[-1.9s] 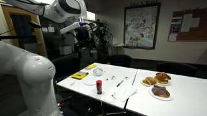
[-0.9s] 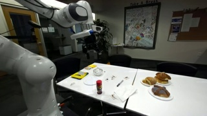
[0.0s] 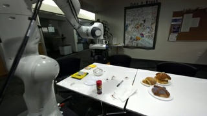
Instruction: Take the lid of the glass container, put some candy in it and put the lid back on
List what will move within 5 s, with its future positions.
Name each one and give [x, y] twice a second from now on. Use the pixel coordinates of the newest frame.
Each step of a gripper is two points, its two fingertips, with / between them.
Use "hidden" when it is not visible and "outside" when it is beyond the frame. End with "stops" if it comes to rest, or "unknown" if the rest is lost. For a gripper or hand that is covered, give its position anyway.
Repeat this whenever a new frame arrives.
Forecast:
gripper: [104, 62]/[95, 61] [101, 61]/[93, 61] [100, 61]/[92, 61] [100, 62]/[93, 63] [101, 64]/[94, 65] [101, 66]/[94, 66] [101, 66]/[94, 67] [101, 67]/[95, 68] [101, 67]/[95, 68] [101, 68]/[95, 68] [99, 68]/[95, 69]

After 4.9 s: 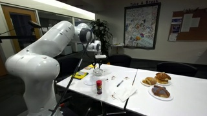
glass lid: [98, 70] [98, 70] [100, 69] [103, 68] [108, 70] [114, 73] [115, 76] [116, 78] stops
gripper: [100, 68]/[95, 69] [99, 68]/[97, 68] [99, 67]/[98, 67] [103, 65]/[102, 65] [109, 67]/[108, 67] [115, 70]/[114, 70] [117, 75]/[116, 75] [117, 75]/[115, 75] [111, 72]/[105, 72] [105, 73]/[98, 73] [109, 74]/[102, 76]

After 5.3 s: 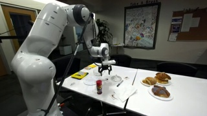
gripper: [109, 74]/[102, 76] [109, 74]/[102, 76] [108, 76]/[102, 78] [109, 78]/[103, 80] [108, 79]/[105, 80] [106, 79]/[106, 79] [106, 77]/[104, 77] [108, 77]/[103, 78] [109, 78]/[101, 79] [111, 79]/[104, 80] [110, 80]/[106, 81]

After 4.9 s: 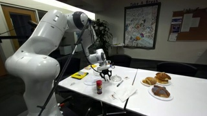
small wrapped candy: [107, 80] [107, 80] [107, 80] [107, 80] [108, 77] [106, 70] [101, 69] [98, 71] [97, 73] stops
gripper: [110, 80]/[106, 81] [111, 78]/[104, 80] [110, 79]/[105, 80] [108, 79]/[107, 80] [108, 77]/[108, 77] [106, 69]/[106, 69] [100, 68]/[100, 68] [98, 71]/[96, 71] [102, 70]/[97, 71] [103, 67]/[97, 68] [106, 67]/[100, 68]

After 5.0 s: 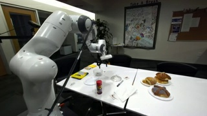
glass lid: [116, 78] [116, 78] [116, 78] [116, 78] [116, 78] [116, 78] [116, 77] [113, 76] [109, 72] [104, 69] [101, 69]
gripper: [106, 67]/[100, 68] [113, 70]/[107, 72] [118, 73]/[111, 74] [118, 75]/[111, 76] [119, 75]/[113, 77] [118, 76]/[115, 77] [117, 74]/[116, 75] [114, 73]/[113, 73] [109, 69]/[108, 70] [105, 66]/[104, 66] [101, 67]/[100, 67]

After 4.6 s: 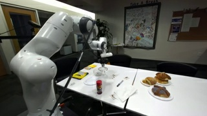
glass lid: [103, 69] [100, 69] [98, 70] stops
gripper: [104, 66]/[103, 66] [101, 67]/[100, 67] [99, 67]/[98, 67] [99, 67]/[98, 67] [100, 68]/[99, 68] [99, 68]/[98, 68] [99, 68]/[98, 68] [100, 67]/[97, 68] [100, 65]/[95, 67] [97, 64]/[93, 67] [93, 69]/[91, 71]

